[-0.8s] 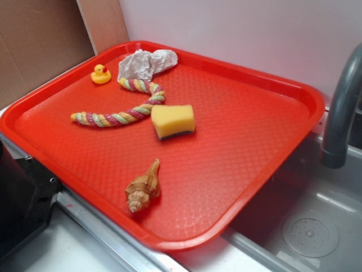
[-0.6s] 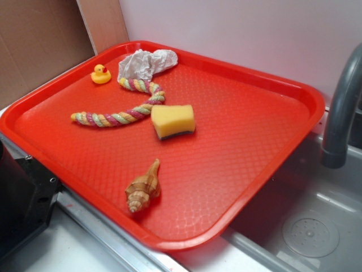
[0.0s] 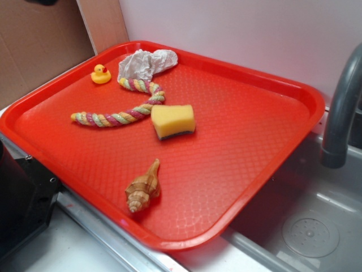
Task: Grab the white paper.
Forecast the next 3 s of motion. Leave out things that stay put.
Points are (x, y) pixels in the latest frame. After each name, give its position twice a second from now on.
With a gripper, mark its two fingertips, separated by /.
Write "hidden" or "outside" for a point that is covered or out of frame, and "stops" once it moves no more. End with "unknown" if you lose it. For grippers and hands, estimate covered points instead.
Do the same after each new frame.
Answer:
crumpled white paper: (145, 65) (145, 65) (145, 65) (145, 65) (143, 64) (139, 66) (132, 45)
robot's right gripper: outside (65, 6)/(99, 10) (108, 31)/(140, 36) (127, 53)/(157, 59) (130, 66)/(159, 72) (134, 70)/(151, 73) (126, 48)/(136, 51)

